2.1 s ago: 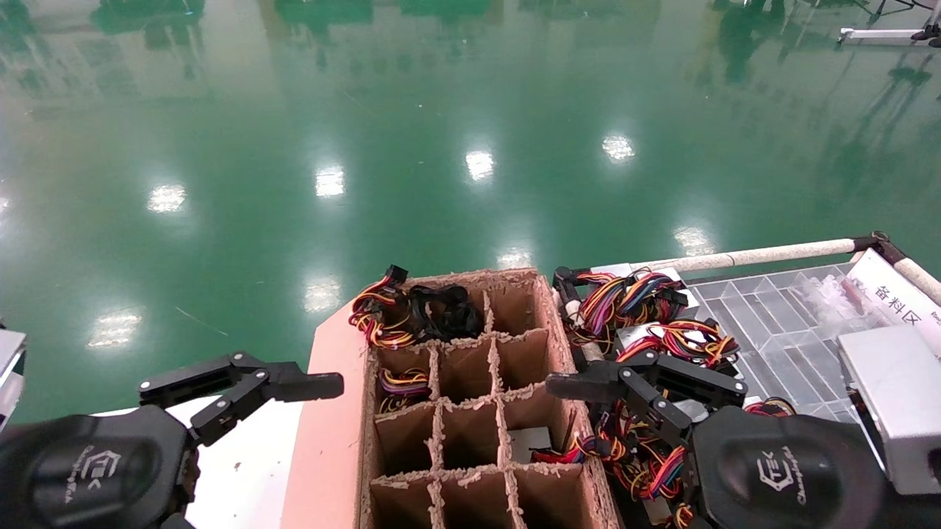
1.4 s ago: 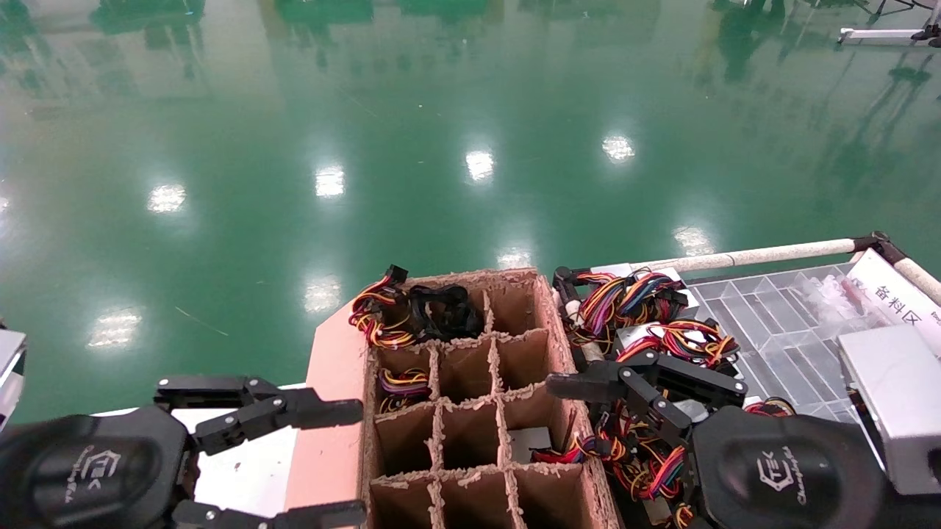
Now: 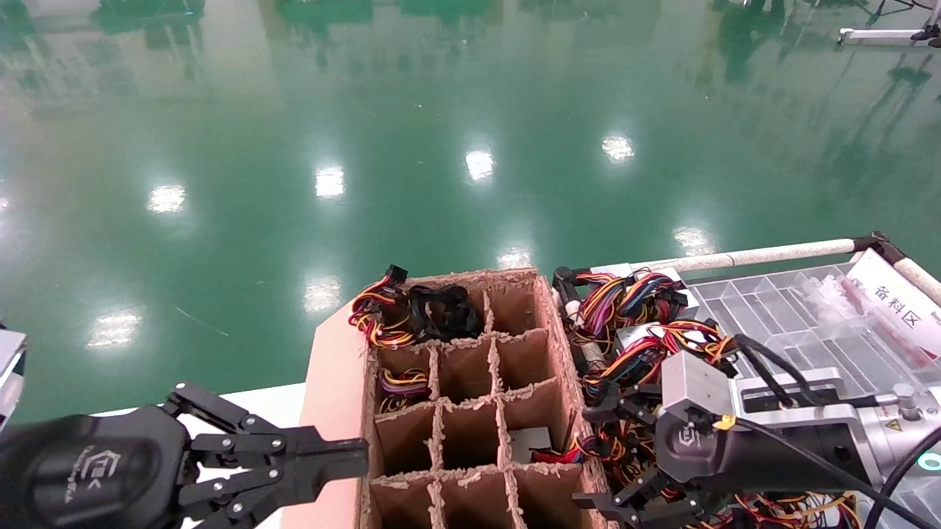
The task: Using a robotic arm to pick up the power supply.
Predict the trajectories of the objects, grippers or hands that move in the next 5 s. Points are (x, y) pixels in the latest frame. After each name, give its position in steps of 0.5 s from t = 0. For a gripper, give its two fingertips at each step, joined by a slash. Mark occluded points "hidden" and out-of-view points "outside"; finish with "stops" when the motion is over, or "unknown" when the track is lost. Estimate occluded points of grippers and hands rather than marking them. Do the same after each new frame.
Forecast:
grey power supply with coloured cables: (537, 464) (537, 464) (537, 464) (538, 464) (550, 372) (562, 279) (703, 193) (754, 266) (764, 278) (755, 277) (729, 279)
robot's left gripper: (366, 459)/(366, 450) (365, 473)/(364, 437) (355, 510)/(355, 409) outside/(342, 388) outside/(337, 384) stops
robot's right gripper: (588, 502)/(590, 432) (582, 485)/(584, 439) (580, 469)/(580, 451) (565, 427)/(566, 419) (550, 299)/(550, 292) (606, 112)/(608, 105) (741, 0)/outside (794, 98)/(795, 92) (807, 127)/(807, 121) (799, 144)/(798, 139) (760, 155)/(758, 151)

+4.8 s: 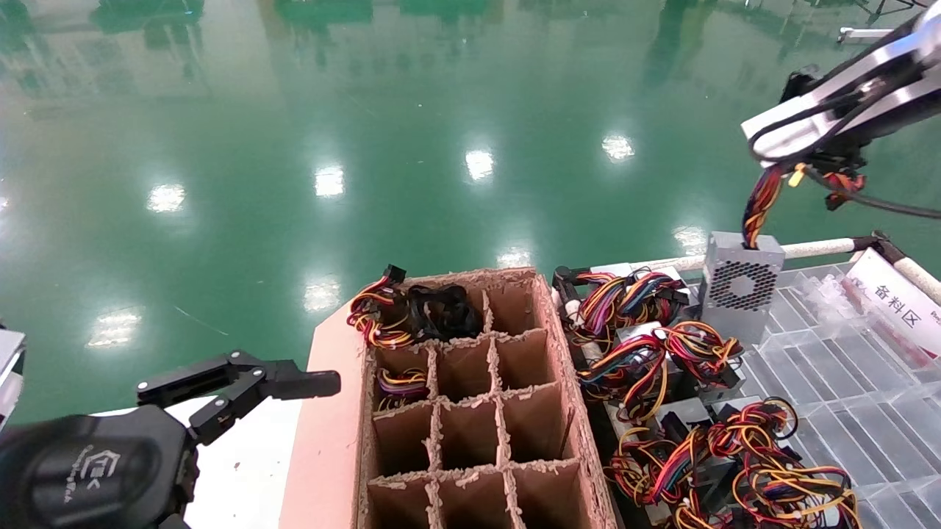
grey power supply with coloured cables: (738, 287) (715, 269) (715, 285) (700, 273) (741, 293) (776, 314) (737, 284) (703, 265) (716, 272) (729, 279) (733, 283)
robot's right gripper: (774, 153)/(772, 149) (746, 159)/(743, 156) (726, 175)/(724, 171) (716, 170)/(713, 167) (777, 192)/(774, 189) (813, 203)/(810, 199) (769, 179)/(766, 176) (751, 190)/(748, 187) (804, 212)/(801, 209) (834, 216)/(830, 213) (828, 214)/(824, 211)

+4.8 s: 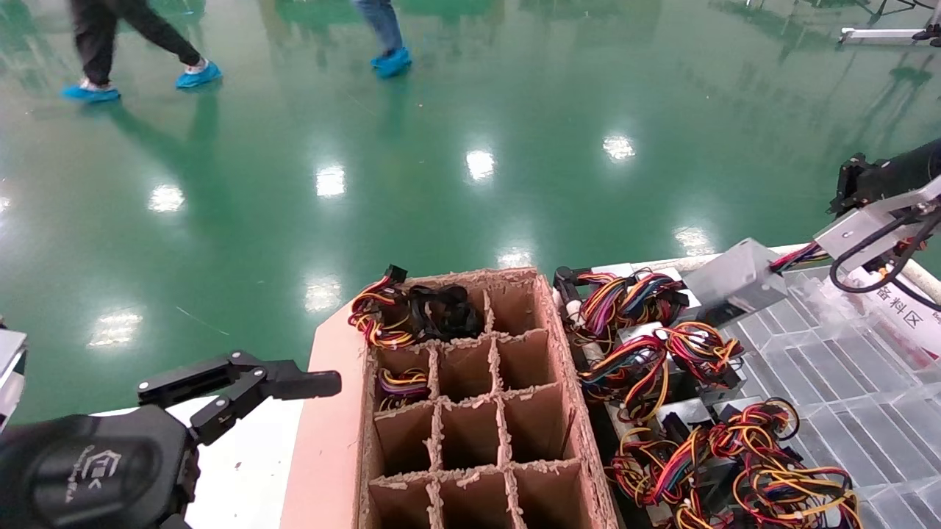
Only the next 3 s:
robot's right gripper: (838, 215)/(834, 212) (795, 209)/(791, 206) (743, 206)/(740, 203) (729, 223)/(726, 220) (732, 225)/(724, 218) (683, 272)/(668, 246) (593, 335)/(591, 285)

